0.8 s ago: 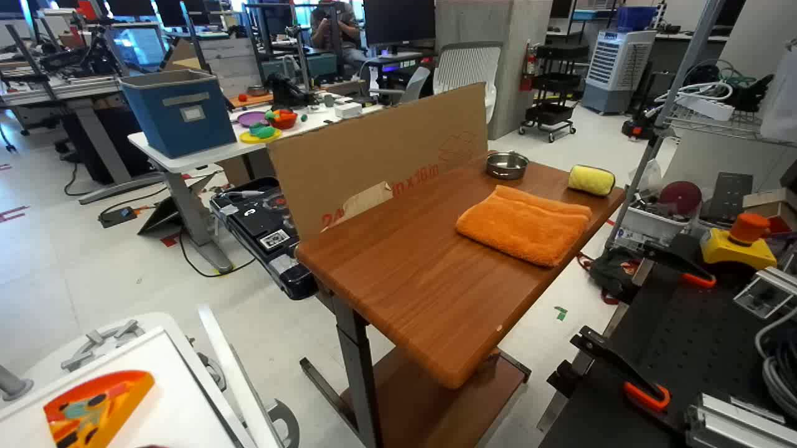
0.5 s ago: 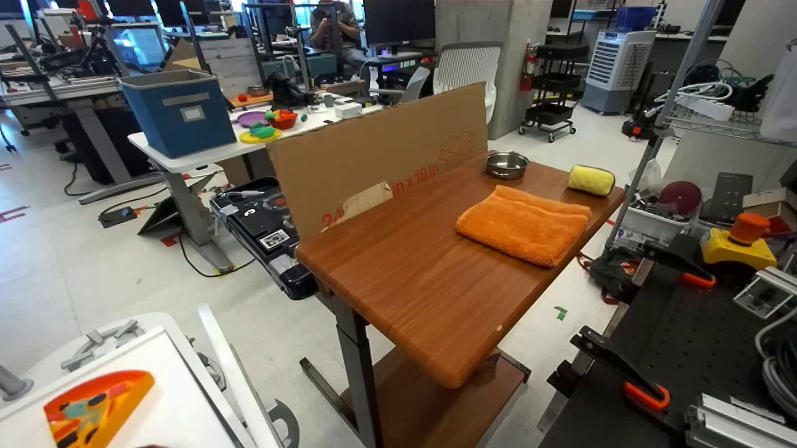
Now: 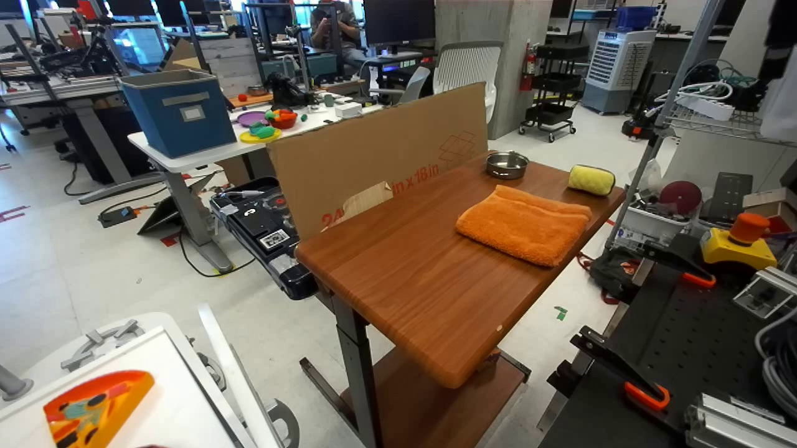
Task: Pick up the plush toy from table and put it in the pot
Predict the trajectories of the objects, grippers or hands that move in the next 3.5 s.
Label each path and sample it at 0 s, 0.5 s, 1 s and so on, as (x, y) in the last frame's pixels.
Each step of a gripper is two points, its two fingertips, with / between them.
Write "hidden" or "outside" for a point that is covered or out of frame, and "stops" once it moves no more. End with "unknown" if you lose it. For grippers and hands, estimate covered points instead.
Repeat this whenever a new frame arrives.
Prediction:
yellow plush toy: (592, 180) (592, 180) (592, 180) (592, 181) (588, 178) (565, 148) (538, 132) (514, 148)
gripper: (782, 52)/(773, 76) (665, 100)/(648, 118) (616, 141)/(598, 153) (598, 172)/(583, 185) (595, 182)/(588, 189) (570, 154)/(567, 156) (538, 131)/(536, 134) (515, 152)/(512, 155)

